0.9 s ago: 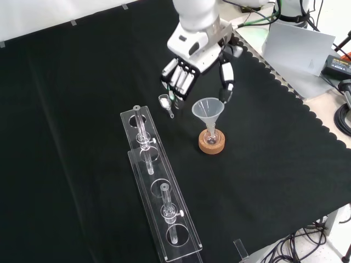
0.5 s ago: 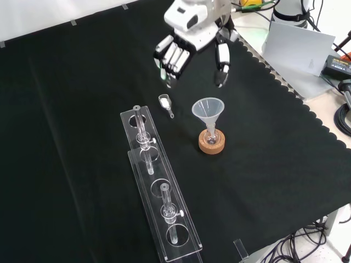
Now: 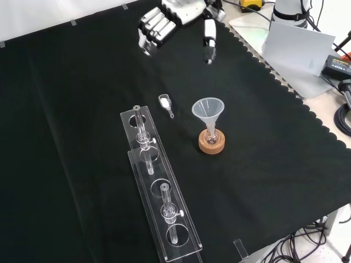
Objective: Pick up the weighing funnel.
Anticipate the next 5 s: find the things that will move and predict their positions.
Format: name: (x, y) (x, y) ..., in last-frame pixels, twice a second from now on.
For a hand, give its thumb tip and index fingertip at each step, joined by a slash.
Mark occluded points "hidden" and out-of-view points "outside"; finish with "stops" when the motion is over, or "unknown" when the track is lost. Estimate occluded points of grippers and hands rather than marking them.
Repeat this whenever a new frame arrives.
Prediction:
white five-fingered robot hand: (208, 62)/(150, 54) (197, 63)/(141, 54) (193, 72)/(141, 65) (188, 79)/(139, 72) (190, 86)/(143, 81) (193, 94)/(148, 90) (192, 99)/(149, 95) (191, 104)/(150, 99) (185, 106)/(147, 101) stops

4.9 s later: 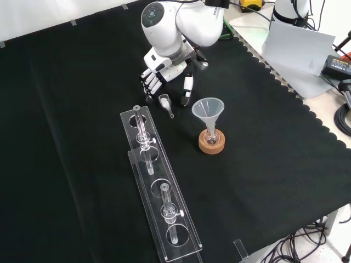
small glass weighing funnel with white powder: (166, 105) (166, 105) (166, 105) (166, 105) (167, 105) (170, 105) (171, 104) (171, 102) (170, 99) (167, 92) (169, 90)
white five-fingered robot hand: (184, 105)/(149, 102) (183, 106)/(150, 103) (182, 108)/(151, 104) (180, 108)/(152, 105) (180, 108)/(157, 104) (179, 108)/(161, 105) (180, 107)/(162, 103) (180, 105)/(163, 101) (179, 102)/(161, 97) (176, 94)/(157, 89) (177, 91)/(159, 86)

